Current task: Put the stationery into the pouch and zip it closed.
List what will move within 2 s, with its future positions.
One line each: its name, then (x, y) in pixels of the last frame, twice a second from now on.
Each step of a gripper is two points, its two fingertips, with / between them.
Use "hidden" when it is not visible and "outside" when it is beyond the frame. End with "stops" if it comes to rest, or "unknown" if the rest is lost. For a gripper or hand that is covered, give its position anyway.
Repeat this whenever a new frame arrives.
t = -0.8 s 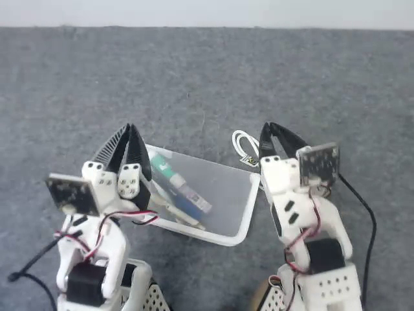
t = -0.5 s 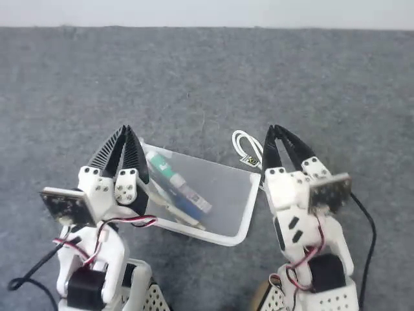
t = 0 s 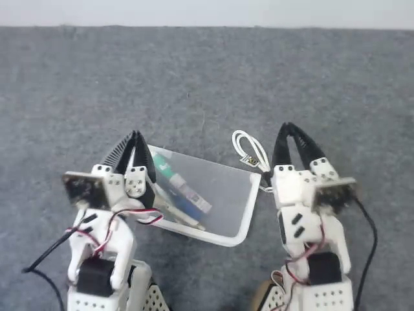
left gripper: (134, 130)/(138, 130) (131, 152)/(135, 152) (129, 189)/(133, 189) (128, 211)/(132, 211) (128, 211)/(132, 211)
right gripper: (285, 122)/(289, 122) (291, 155)/(296, 155) (294, 195)/(298, 195) (296, 219)/(300, 219) (296, 219)/(300, 219)

